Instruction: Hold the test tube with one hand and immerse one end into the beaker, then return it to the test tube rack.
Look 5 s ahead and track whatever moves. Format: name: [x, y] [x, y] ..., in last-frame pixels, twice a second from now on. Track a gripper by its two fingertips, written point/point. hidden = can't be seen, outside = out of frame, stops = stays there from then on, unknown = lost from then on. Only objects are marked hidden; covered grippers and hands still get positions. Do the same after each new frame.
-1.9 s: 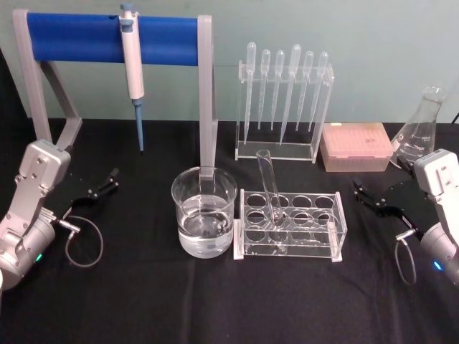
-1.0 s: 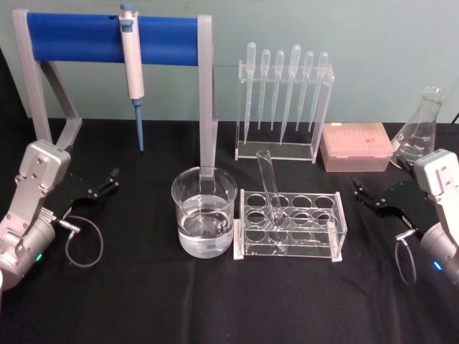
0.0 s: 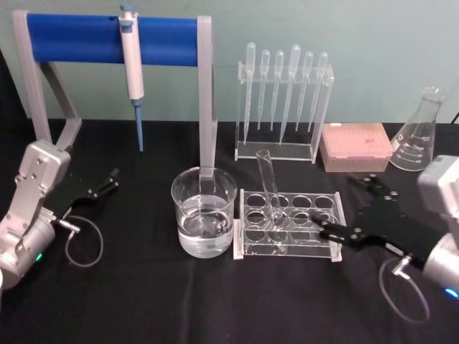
clear glass test tube: [272, 196] [272, 196] [272, 196] [273, 195] [277, 182] [284, 153] stops
robot's right gripper: [318, 217]/[353, 181] [265, 209]/[296, 173] [248, 187]/[277, 157] [252, 185]/[268, 167] [258, 173]/[265, 165] [269, 130]/[277, 123] stops

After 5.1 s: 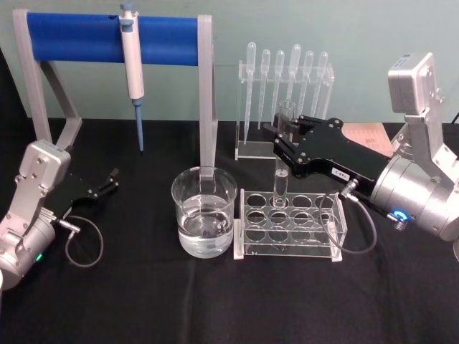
clear glass test tube: [283, 156] [283, 156] [283, 156] [282, 154] [274, 144] [245, 133] [209, 144] [211, 188] stops
robot's right gripper: [268, 134]/[276, 126] [268, 134]/[276, 126] [268, 134]/[276, 126] [268, 134]/[276, 126] [268, 134]/[276, 126] [224, 97]/[233, 89] [187, 129]/[195, 121] [195, 169]/[203, 161] [192, 172]/[200, 164] stops

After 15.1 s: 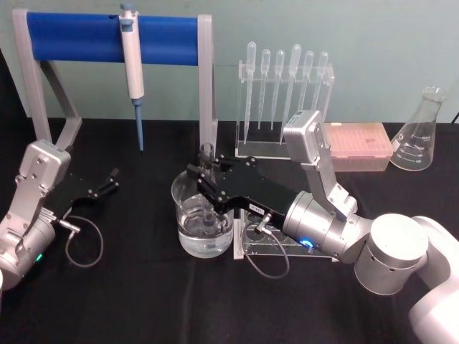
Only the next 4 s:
clear glass test tube: [209, 191] [208, 168] [237, 107] [280, 155] [281, 172] [278, 190] [274, 199] [270, 201] [270, 201]
robot's right gripper: [192, 173]/[200, 165] [190, 149]/[198, 141] [219, 87]/[229, 77] [264, 132]/[273, 124] [266, 150]/[275, 142] [262, 172]/[270, 165] [256, 190]/[269, 176] [295, 213]/[326, 183] [370, 182]/[417, 163]

